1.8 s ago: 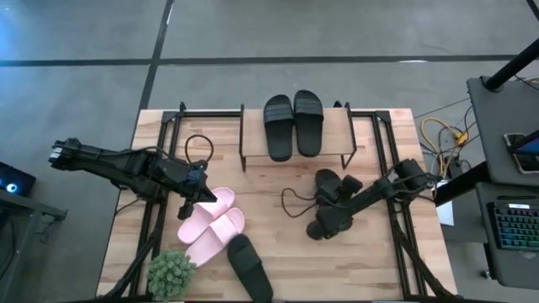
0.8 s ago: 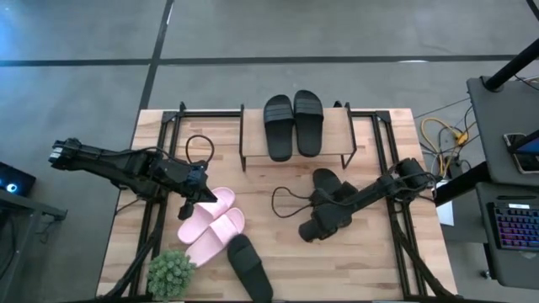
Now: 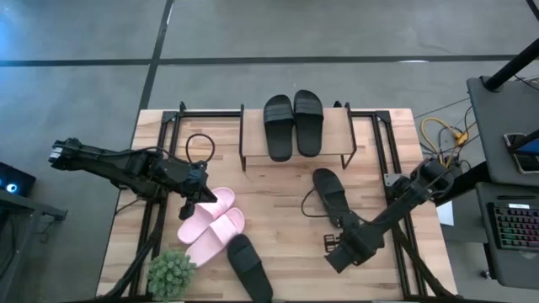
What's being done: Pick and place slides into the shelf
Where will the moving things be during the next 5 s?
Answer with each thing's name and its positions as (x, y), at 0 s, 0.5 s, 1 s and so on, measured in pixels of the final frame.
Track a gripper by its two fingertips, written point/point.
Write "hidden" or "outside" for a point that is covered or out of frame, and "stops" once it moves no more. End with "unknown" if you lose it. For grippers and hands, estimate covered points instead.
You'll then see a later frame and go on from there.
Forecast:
black slide sandal: (332, 199) (330, 190) (326, 173) (323, 165) stops
robot's left gripper: (217, 200)/(217, 200) (217, 200)/(217, 200) (218, 200)/(217, 200) (219, 201)/(219, 202) (220, 202)/(220, 202) (231, 210)/(231, 210) (257, 220)/(257, 221) (293, 217)/(293, 218) (315, 192)/(315, 192) (315, 179)/(315, 179) (320, 172)/(320, 172)
robot's right gripper: (350, 241)/(350, 241) (345, 226)/(345, 226) (334, 205)/(334, 205) (327, 196)/(327, 196) (298, 227)/(298, 226) (286, 227)/(286, 227) (303, 213)/(303, 213) (307, 198)/(307, 198) (312, 193)/(312, 193) (314, 191)/(314, 191) (316, 190)/(316, 189)

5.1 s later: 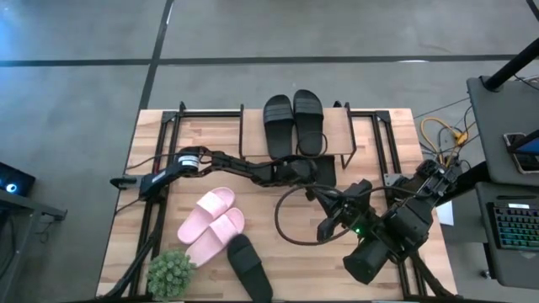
robot's left gripper: (319, 173)/(319, 173) (300, 200)/(300, 200) (249, 197)/(249, 198) (235, 189)/(235, 189) (237, 192)/(237, 192) (238, 192)/(238, 193) (237, 192)/(237, 193) (237, 192)/(237, 193) (232, 211)/(232, 211) (222, 230)/(222, 231) (219, 234)/(219, 235)
robot's right gripper: (315, 192)/(316, 192) (325, 220)/(325, 220) (338, 209)/(338, 209) (330, 194)/(330, 194) (332, 188)/(332, 188) (327, 190)/(328, 190) (323, 183)/(324, 183) (318, 187)/(318, 187) (277, 240)/(278, 240) (267, 263)/(268, 255) (259, 271)/(258, 256)

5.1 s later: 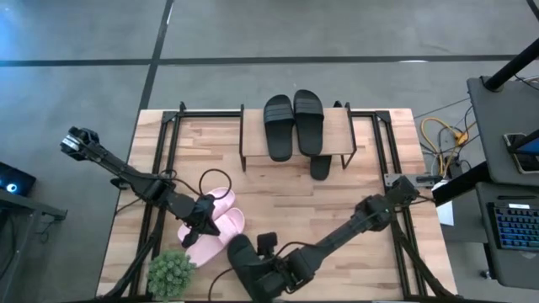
black slide sandal: (250, 268) (250, 268) (246, 264) (271, 236) (289, 216) (297, 196) (297, 199) (296, 201) (296, 201) (300, 196) (306, 187)
robot's right gripper: (257, 268)/(256, 253) (254, 264)/(251, 252) (250, 247)/(250, 246) (280, 221)/(280, 220) (301, 202)/(301, 202) (308, 183)/(309, 182) (303, 195)/(307, 189) (302, 220)/(312, 213) (280, 244)/(281, 244) (281, 229)/(281, 229) (304, 210)/(304, 210)

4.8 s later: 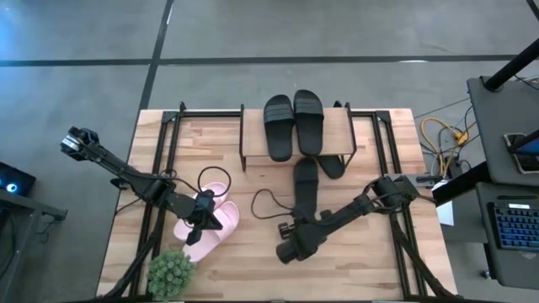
black slide sandal: (306, 188) (307, 185) (307, 185) (307, 185) (305, 176) (302, 161) stops
robot's left gripper: (222, 228)/(222, 229) (222, 227)/(222, 227) (222, 227)/(222, 227) (222, 227)/(222, 227) (221, 226)/(221, 227) (220, 226)/(220, 227) (221, 225)/(221, 226) (228, 217)/(228, 218) stops
robot's right gripper: (304, 216)/(304, 216) (303, 198)/(303, 198) (303, 215)/(303, 215) (307, 232)/(307, 232) (305, 206)/(305, 206) (305, 186)/(305, 186) (304, 191)/(304, 191) (335, 195)/(335, 195) (331, 180)/(331, 180) (332, 173)/(332, 173) (327, 175)/(327, 175)

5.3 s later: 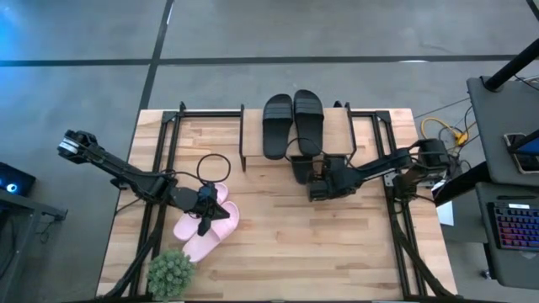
robot's right gripper: (327, 175)/(327, 175) (327, 176)/(327, 176) (331, 187)/(331, 187) (335, 182)/(335, 182) (340, 182)/(340, 182) (329, 188)/(329, 188) (329, 183)/(329, 183) (333, 182)/(333, 182) (308, 186)/(308, 186) (306, 179)/(306, 179) (300, 174)/(300, 174)

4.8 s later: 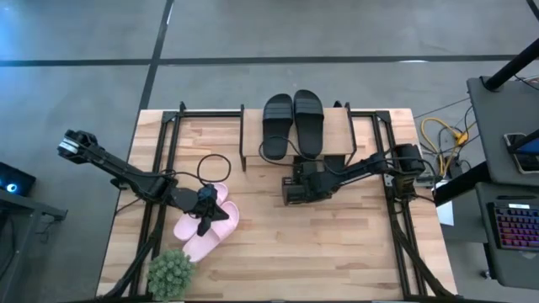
robot's right gripper: (301, 178)/(302, 178) (295, 174)/(295, 174) (302, 177)/(302, 177) (302, 179)/(302, 179) (295, 172)/(295, 172) (284, 183)/(284, 183) (280, 193)/(280, 193) (299, 179)/(299, 179) (305, 187)/(305, 187) (335, 205)/(335, 205) (320, 199)/(320, 199)

